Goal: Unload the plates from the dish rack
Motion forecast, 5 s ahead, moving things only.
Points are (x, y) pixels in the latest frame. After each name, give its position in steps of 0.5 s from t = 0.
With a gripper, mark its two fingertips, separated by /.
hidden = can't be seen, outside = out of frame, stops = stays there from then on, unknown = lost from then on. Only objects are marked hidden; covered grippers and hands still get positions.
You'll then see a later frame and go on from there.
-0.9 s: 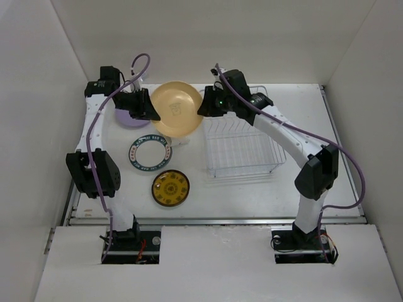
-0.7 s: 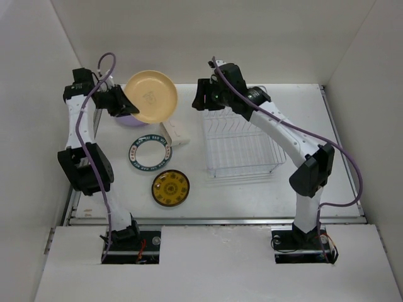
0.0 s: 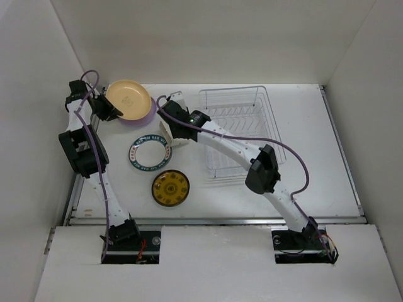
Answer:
plain pale yellow plate: (128, 100) (133, 109) (133, 112) (133, 112) (133, 113) (133, 113) (133, 113) (133, 114) (133, 114) (130, 116) (130, 116)
purple plate: (137, 110) (132, 115) stops
cream cutlery holder: (175, 133) (175, 133) hidden (184, 130) (184, 130) (185, 129) (185, 127) (184, 122) (183, 120) hidden (188, 133)
robot's left gripper: (121, 115)/(122, 114) (122, 125)/(130, 117) (121, 128)/(132, 119) (120, 129)/(132, 120) (119, 129)/(131, 119) (119, 129)/(131, 120) (119, 130)/(132, 121) (119, 130)/(132, 121) (119, 130)/(132, 121) (117, 127)/(130, 118) (118, 133)/(131, 124)
robot's right gripper: (178, 130)/(185, 128) (169, 128)/(176, 126) (170, 140)/(175, 138) (178, 140)/(178, 140) (180, 135)/(180, 135) (179, 136)/(183, 134) (181, 137)/(186, 134) (189, 132)/(189, 132) (189, 125)/(189, 125) (182, 113)/(182, 113) (192, 138)/(192, 138)

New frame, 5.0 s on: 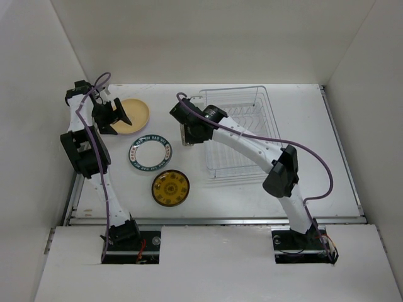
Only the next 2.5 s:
cream cutlery holder: (188, 133) (198, 132) (200, 138) stops
robot's right gripper: (193, 140)/(193, 140) (204, 139)/(204, 139) (207, 147)/(207, 147) (206, 144)/(206, 144) (202, 145)/(210, 145) (206, 126)/(228, 128)

